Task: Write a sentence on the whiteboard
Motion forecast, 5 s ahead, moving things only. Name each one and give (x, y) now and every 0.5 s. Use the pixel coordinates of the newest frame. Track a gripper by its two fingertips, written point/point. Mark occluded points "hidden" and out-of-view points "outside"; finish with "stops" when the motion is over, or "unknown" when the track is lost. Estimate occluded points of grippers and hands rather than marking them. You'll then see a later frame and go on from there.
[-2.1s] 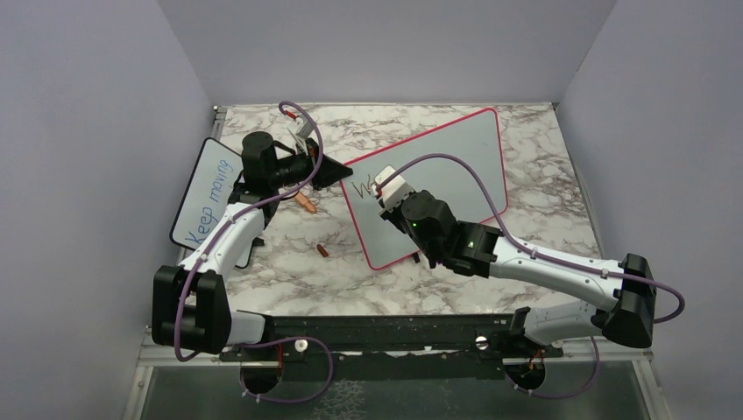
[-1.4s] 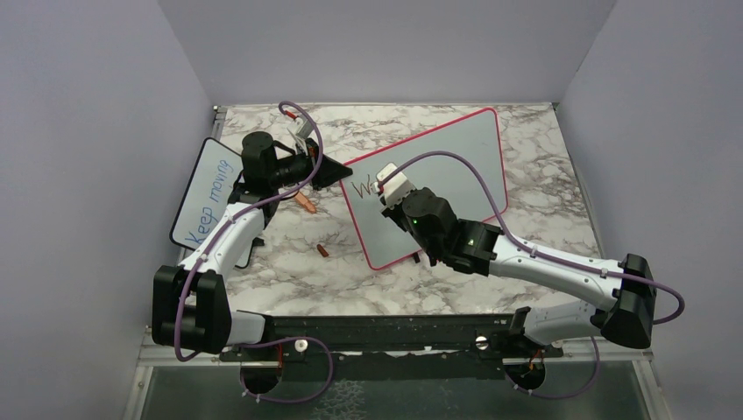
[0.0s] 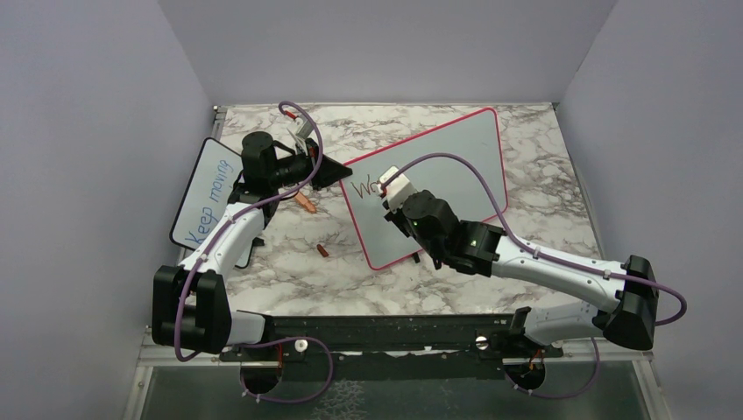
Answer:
white marker pen: (385, 197) (390, 194) (394, 191) (398, 188) (396, 189) (394, 190) (394, 193) (397, 191) (400, 187) stops

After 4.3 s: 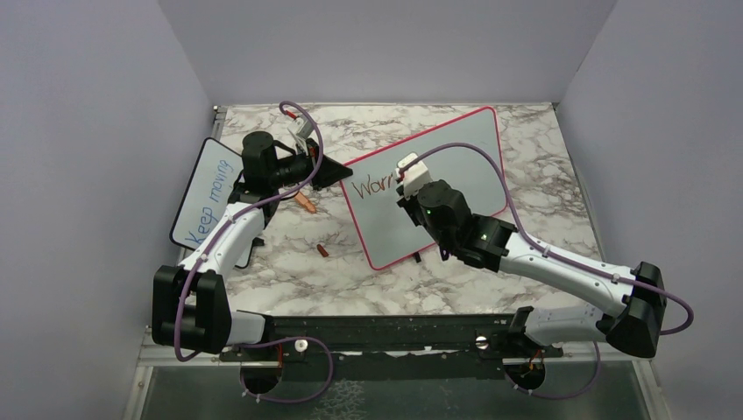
white marker pen: (402, 186) (403, 185) (404, 185) (406, 183) (409, 184) (413, 184) (426, 181) (442, 178) (434, 180) stops
robot's left gripper: (351, 169)/(351, 169) (351, 169)/(351, 169) (351, 169)/(351, 169) (351, 169)/(351, 169) (351, 169)/(351, 169) (351, 169)/(351, 169) (350, 169)/(350, 169) (350, 170)/(350, 170) (350, 171)/(350, 171) (342, 172)/(351, 180) (354, 197)/(365, 205)
robot's right gripper: (408, 191)/(411, 189) (407, 198)/(410, 195) (408, 194)/(411, 192) (411, 187)/(414, 184) (415, 189)/(418, 187) (416, 193)/(419, 191) (426, 185)/(429, 183) (442, 182)/(445, 180) (435, 183)/(438, 181) stops

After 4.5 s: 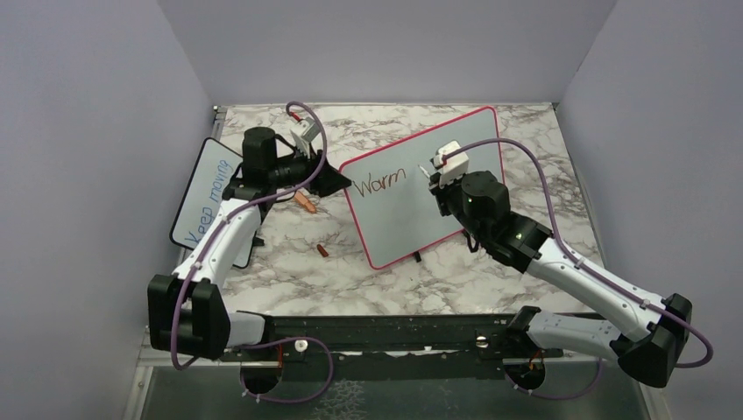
red-framed whiteboard: (427, 188) (421, 188) (416, 188) (410, 188) stops
white marker pen: (431, 178) (431, 178) (431, 178) (431, 179) (423, 179) (420, 173) (417, 170) stops
robot's left gripper: (342, 172)/(351, 180) (354, 197)/(365, 205) (357, 200)/(359, 200) (342, 204)/(342, 204) stops
robot's right gripper: (432, 181)/(436, 179) (432, 179)/(436, 177) (436, 178)/(440, 176) (432, 182)/(436, 180) (424, 182)/(428, 180) (421, 176)/(424, 173) (418, 172)/(422, 170) stops

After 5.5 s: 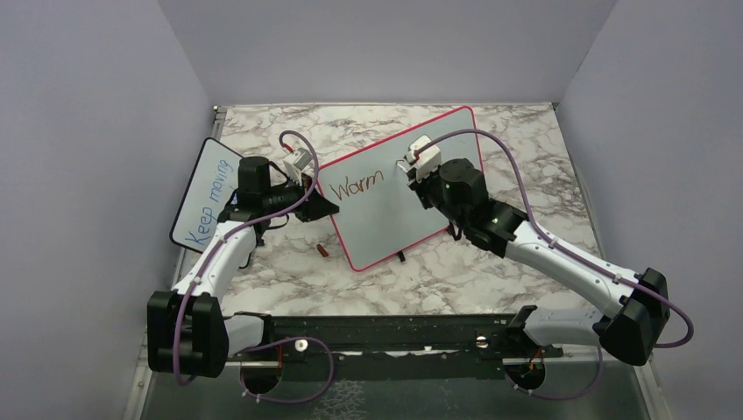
robot's right gripper: (411, 178)/(414, 175) (416, 182)/(419, 179) (419, 186)/(422, 184) (415, 190)/(418, 187) (421, 179)/(424, 177) (420, 181)/(424, 179) (421, 177)/(424, 175) (421, 179)/(424, 177) (423, 188)/(426, 186) (422, 186)/(426, 184) (422, 178)/(426, 176)

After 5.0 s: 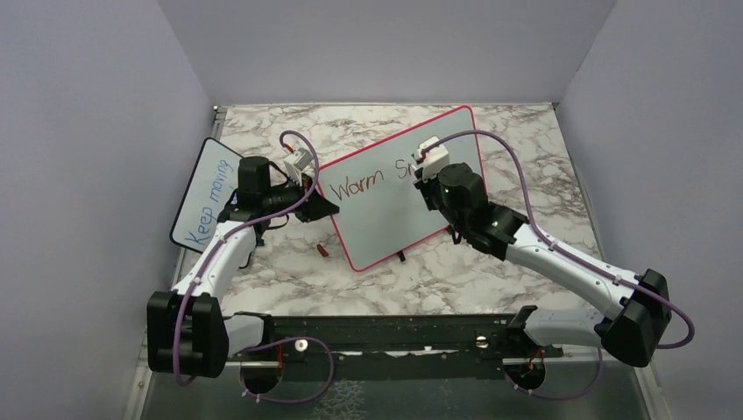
white marker pen: (419, 175) (421, 174) (423, 179) (423, 176) (423, 172) (425, 174) (427, 178) (431, 178) (438, 167) stops
robot's right gripper: (422, 178)/(426, 176) (425, 178)/(429, 176) (427, 184)/(431, 182) (427, 184)/(430, 182) (426, 175)/(429, 173) (429, 174)/(432, 172) (431, 182)/(434, 180) (434, 181)/(437, 179) (437, 169)/(440, 168) stops

